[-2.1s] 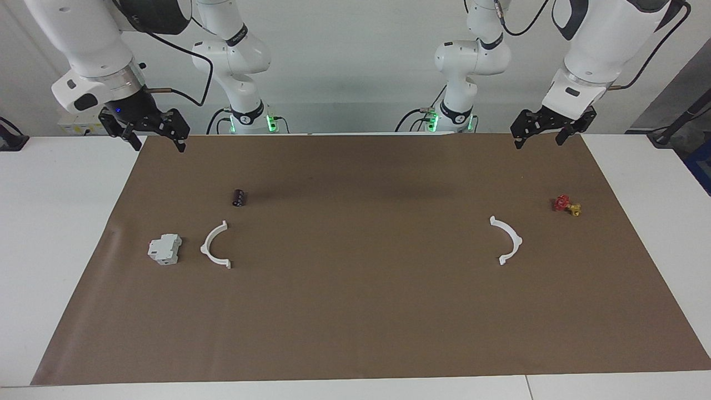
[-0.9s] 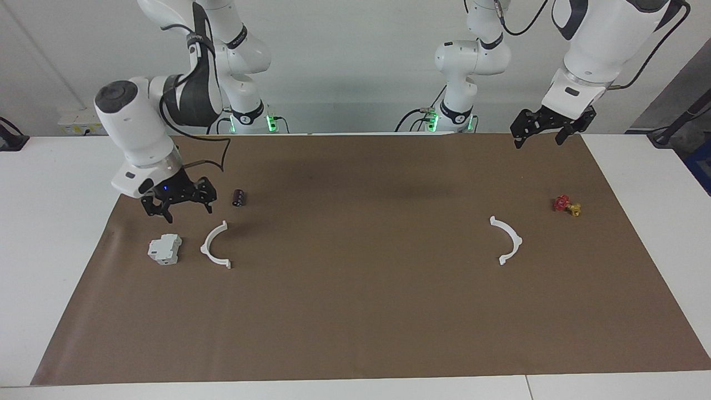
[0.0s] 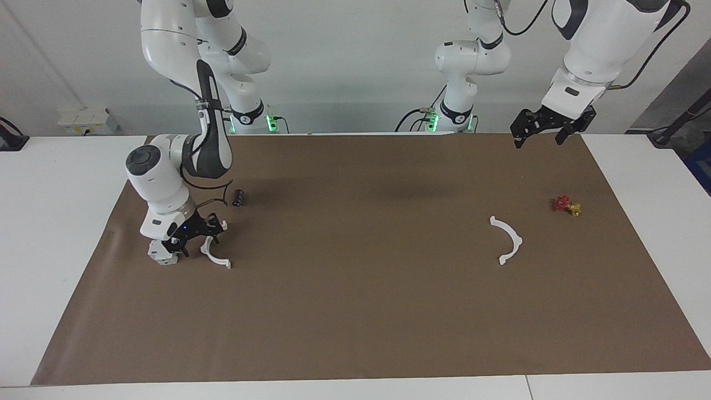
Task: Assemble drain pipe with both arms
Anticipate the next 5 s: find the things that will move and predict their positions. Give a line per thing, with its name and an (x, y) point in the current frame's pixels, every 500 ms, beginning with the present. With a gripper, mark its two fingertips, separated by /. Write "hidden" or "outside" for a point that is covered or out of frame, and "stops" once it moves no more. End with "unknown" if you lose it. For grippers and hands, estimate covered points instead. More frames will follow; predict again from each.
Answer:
white half-ring pipe clamp: (216, 244) (217, 243) (228, 246) (290, 239) (347, 241) (355, 236) stops
robot's left gripper: (521, 144)/(559, 140) (521, 144)/(559, 140) (521, 144)/(559, 140) (521, 144)/(559, 140) (521, 144)/(559, 140) (521, 144)/(559, 140) (521, 144)/(559, 140) (521, 144)/(559, 140) (521, 144)/(559, 140) (522, 145)/(560, 141) (540, 185)/(574, 179)
robot's right gripper: (187, 254)/(215, 242) (202, 252)/(208, 250) (214, 250)/(222, 249) (288, 239)/(295, 240) (333, 243)/(339, 243) (342, 238)/(348, 238) (341, 235)/(349, 235) (309, 234)/(341, 234) (212, 218)/(247, 221) (161, 187)/(197, 192) (130, 155)/(169, 159)

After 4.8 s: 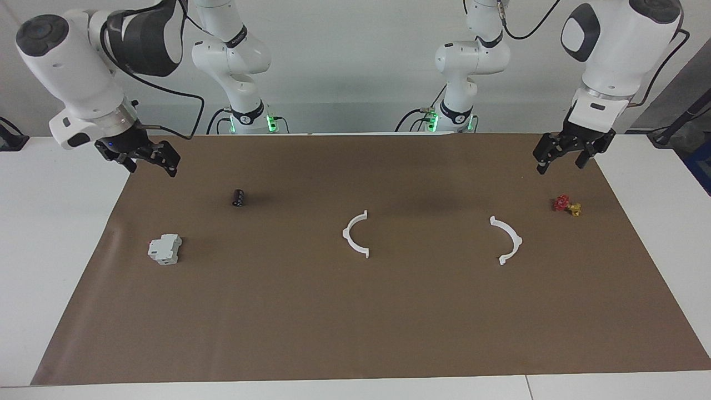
white half-ring pipe clamp: (508, 239) (508, 239) (508, 239) (508, 239) (508, 239) (508, 239) (501, 235) (484, 233) (438, 231) (404, 236) (388, 234)
robot's left gripper: (542, 167)/(578, 161) (523, 207)/(552, 199) (504, 221)/(529, 213) (496, 226)/(522, 219) (495, 227)/(521, 221) (495, 227)/(521, 221) (499, 231)/(513, 228) (499, 227)/(501, 227) (438, 223)/(440, 222) (402, 227)/(404, 226) (387, 223)/(389, 222)
robot's right gripper: (135, 172)/(173, 176) (127, 141)/(168, 145) (132, 146)/(172, 150) (154, 151)/(194, 153) stops

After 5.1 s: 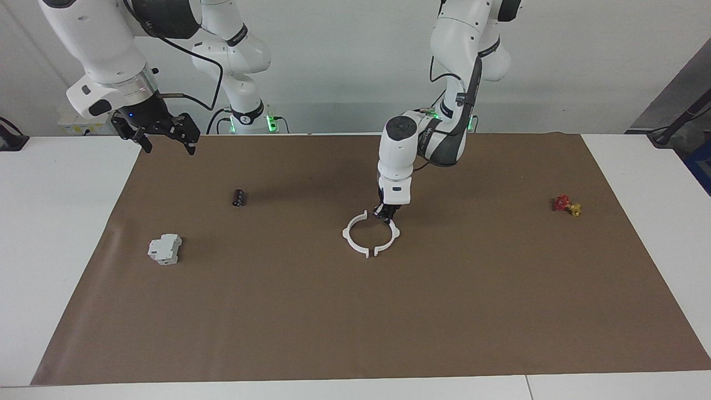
white half-ring pipe clamp: (387, 233) (385, 234) (397, 245) (393, 243) (388, 238) (385, 236) (382, 236) stops
robot's left gripper: (387, 223)/(388, 221) (384, 223)/(385, 222) (395, 234)/(397, 233) (393, 232)/(394, 230) (387, 228)/(388, 226) (384, 226)/(385, 225) (382, 225)/(383, 223) (381, 225)/(382, 224) (378, 224)/(379, 223) (379, 225)/(380, 223) (372, 230)/(388, 215)

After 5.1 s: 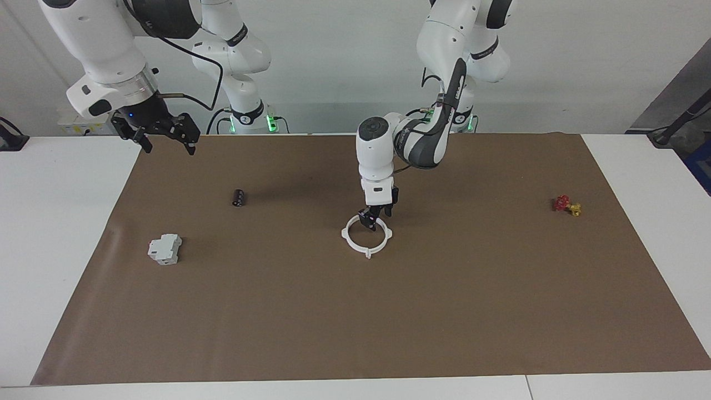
robot's left gripper: (371, 230)/(389, 214) (392, 226)/(414, 209) (465, 201)/(496, 188) (523, 177)/(559, 172) (527, 163)/(564, 159) (522, 154)/(559, 150) (511, 131)/(548, 128) stops

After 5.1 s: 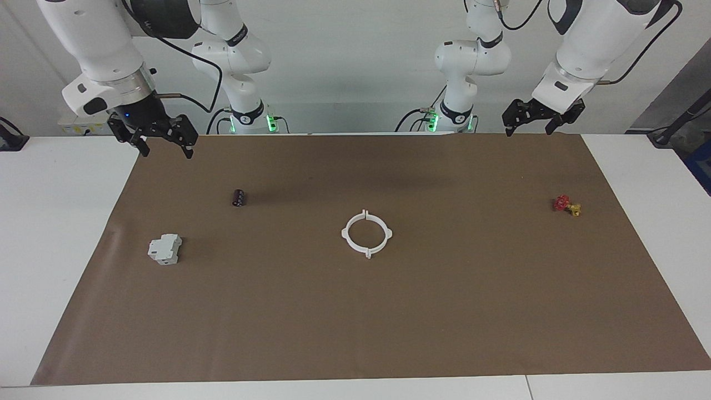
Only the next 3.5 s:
robot's left gripper: (509, 133)/(546, 131) (510, 133)/(546, 131) (511, 133)/(548, 131) (512, 133)/(548, 131) (512, 134)/(548, 132) (514, 137)/(551, 136) (516, 140)/(554, 139) (522, 145)/(560, 143)

